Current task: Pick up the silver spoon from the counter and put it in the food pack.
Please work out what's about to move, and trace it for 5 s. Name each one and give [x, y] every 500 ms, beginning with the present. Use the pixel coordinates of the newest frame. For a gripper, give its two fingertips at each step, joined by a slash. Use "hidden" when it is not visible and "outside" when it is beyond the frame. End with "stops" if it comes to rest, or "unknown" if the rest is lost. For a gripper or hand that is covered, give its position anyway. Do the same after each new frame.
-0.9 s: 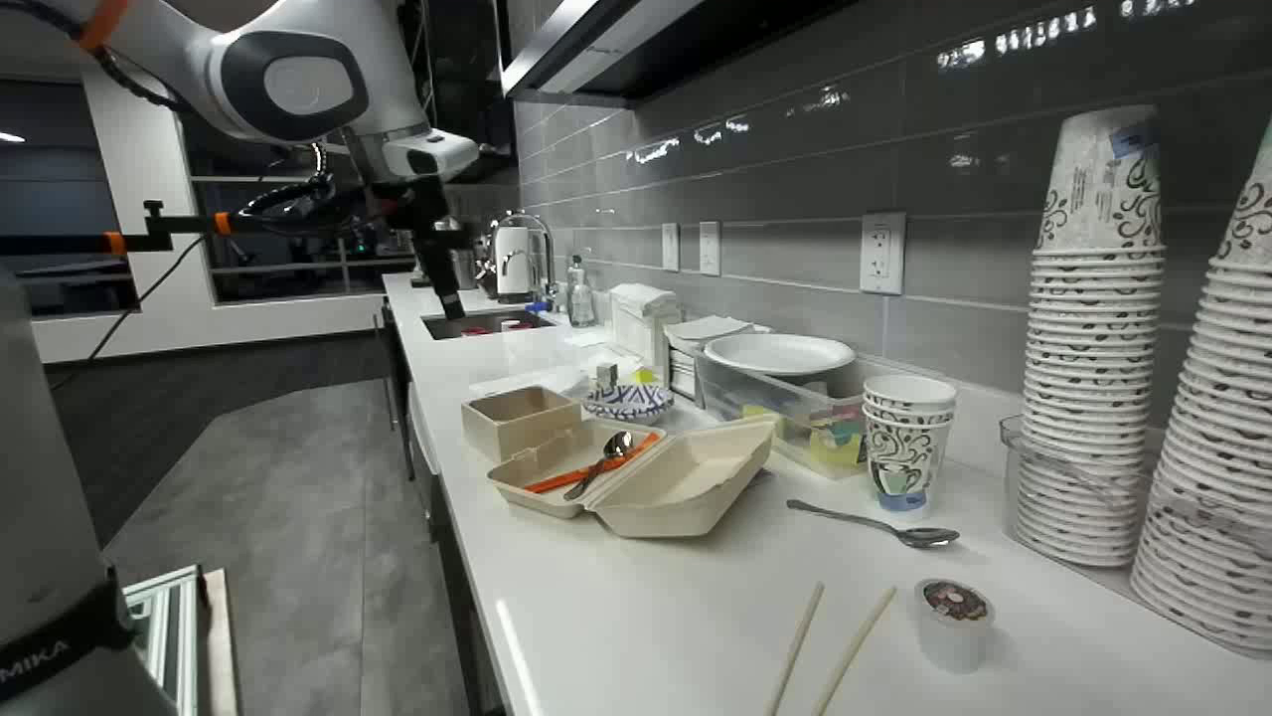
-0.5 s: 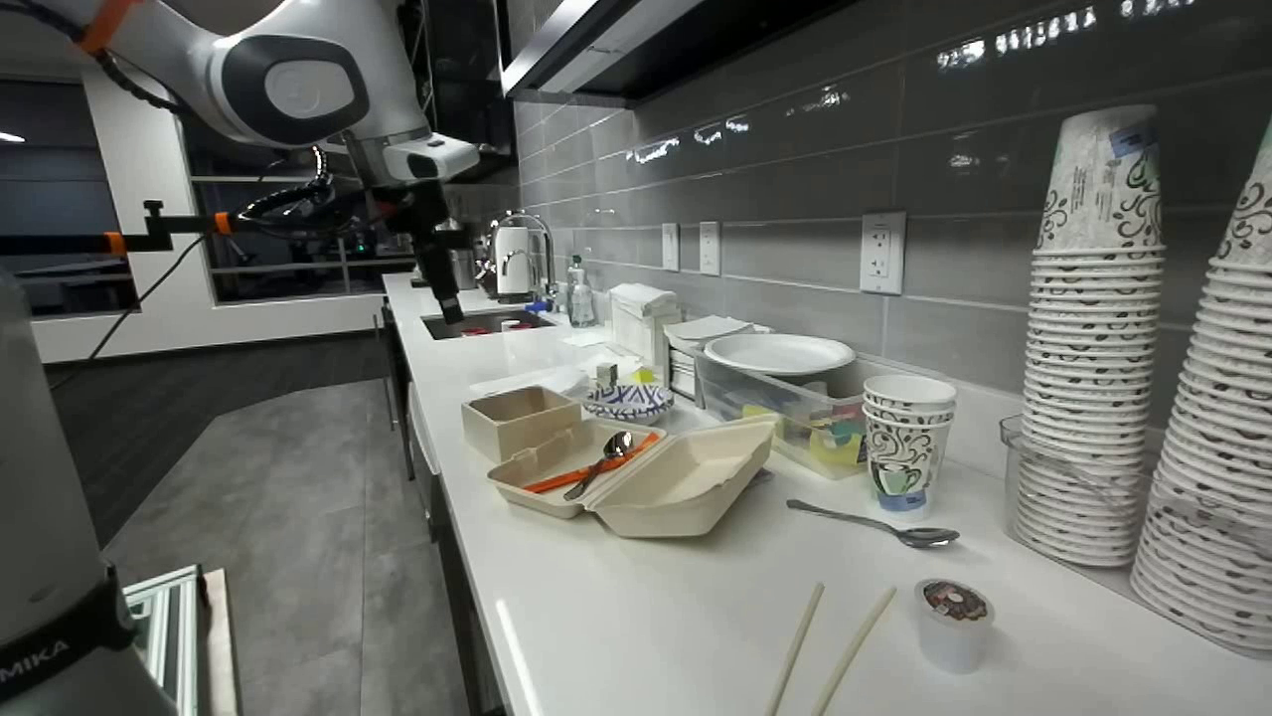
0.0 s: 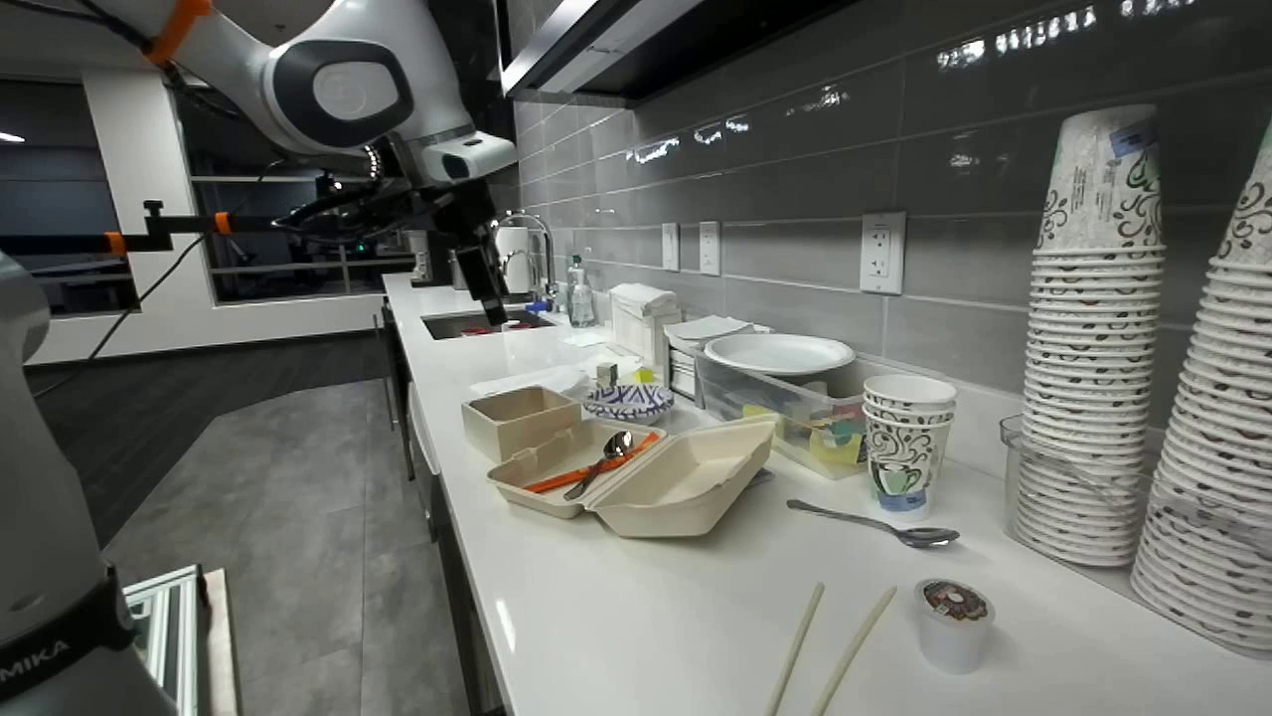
gripper: [501, 323]/[502, 298] [631, 337]/[642, 308] [712, 361]/[742, 330] [741, 375]/[785, 345] [759, 387]/[797, 359] [813, 436]/[833, 412] [823, 484]/[837, 457] [845, 512]/[852, 477] [859, 533]/[859, 509] [873, 535]/[873, 529] [916, 523]/[916, 519]

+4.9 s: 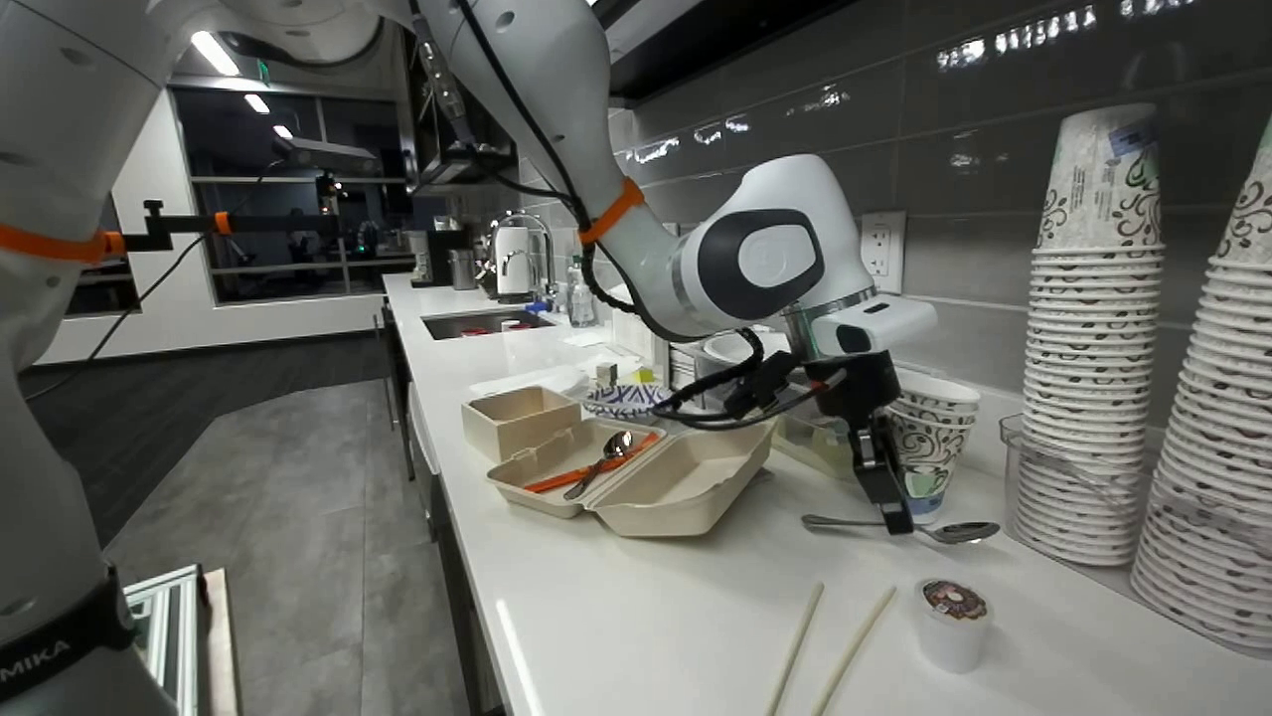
silver spoon: [906, 527] [886, 509] [855, 479] [774, 424] [670, 394] [631, 392] [605, 397] [598, 410] [591, 424] [598, 446] [600, 458]
gripper: [901, 531]/[901, 527] [911, 520]/[909, 517] [867, 477]/[863, 475] [772, 424]/[767, 423] [661, 389]/[656, 389] [617, 393]/[612, 392] [608, 395]/[603, 394] [584, 405]/[579, 404] [598, 426]/[593, 425] [606, 444]/[601, 443] [620, 447]/[589, 441]

